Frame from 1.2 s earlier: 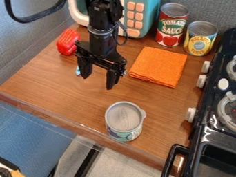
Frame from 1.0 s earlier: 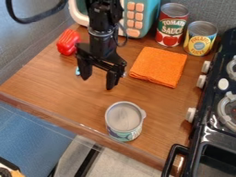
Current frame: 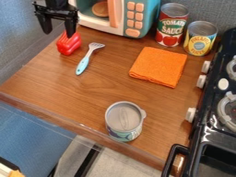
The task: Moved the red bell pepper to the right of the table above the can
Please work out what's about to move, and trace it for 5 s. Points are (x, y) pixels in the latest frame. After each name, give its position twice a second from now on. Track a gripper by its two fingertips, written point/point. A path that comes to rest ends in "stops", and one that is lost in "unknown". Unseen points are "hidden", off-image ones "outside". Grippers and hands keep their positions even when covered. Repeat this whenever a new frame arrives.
red bell pepper: (69, 42) (69, 42) (70, 41) (70, 42) (68, 44) (64, 44) (63, 44) (62, 44) (61, 44) (83, 50) (122, 59)
black robot gripper: (47, 33)/(70, 37) (54, 37)/(76, 42) (58, 39)/(77, 43) (58, 39)/(74, 42) (67, 39)/(79, 41) (80, 40)/(90, 41) (57, 45)/(78, 46) (54, 48)/(75, 49) (51, 50)/(71, 51) (72, 57)/(94, 58) (110, 66)/(133, 69)

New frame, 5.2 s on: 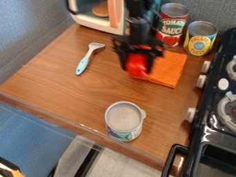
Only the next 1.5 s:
red bell pepper: (138, 62) (144, 75) (151, 88) (156, 99)
black robot gripper: (125, 70)/(148, 73) (129, 80)/(155, 85) (133, 89)/(162, 96) (136, 97)/(167, 106)

